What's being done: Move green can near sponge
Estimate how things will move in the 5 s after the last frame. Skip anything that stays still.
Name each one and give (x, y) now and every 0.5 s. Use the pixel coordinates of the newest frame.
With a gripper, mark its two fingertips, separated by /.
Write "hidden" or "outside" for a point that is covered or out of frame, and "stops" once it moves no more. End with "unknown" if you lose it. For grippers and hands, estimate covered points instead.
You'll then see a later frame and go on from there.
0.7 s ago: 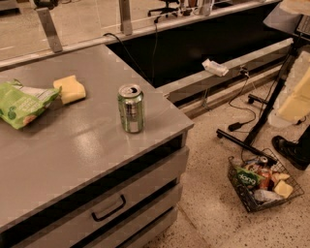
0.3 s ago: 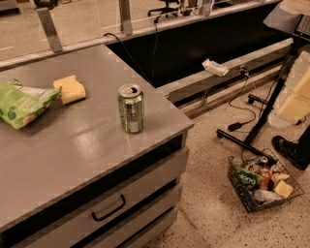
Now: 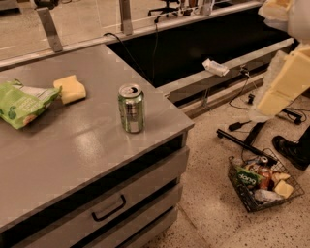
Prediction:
green soda can: (131, 108) (131, 108) (131, 108) (131, 108) (131, 108) (131, 109) (130, 110) (130, 108) (129, 101) (127, 91) (120, 83)
robot gripper: (254, 118)/(260, 13) (211, 107)/(220, 25) (182, 107)/(191, 36) (159, 112)/(168, 47) (137, 118)/(146, 57) (131, 116)/(137, 68) (125, 115)/(129, 79) (121, 112)/(123, 83) (121, 104)/(123, 77) (119, 94)/(120, 68) (111, 86)/(113, 61)

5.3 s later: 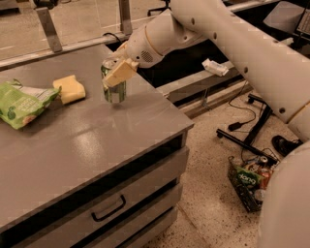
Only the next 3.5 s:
green soda can: (114, 80) (107, 81) (101, 84) (98, 86) stops
robot gripper: (105, 83)/(108, 58) (98, 84)/(101, 59) (93, 86)/(95, 61) (90, 90)/(92, 62) (90, 95)/(92, 61) (95, 100)/(98, 56) (107, 102)/(110, 53) (116, 103)/(116, 53)

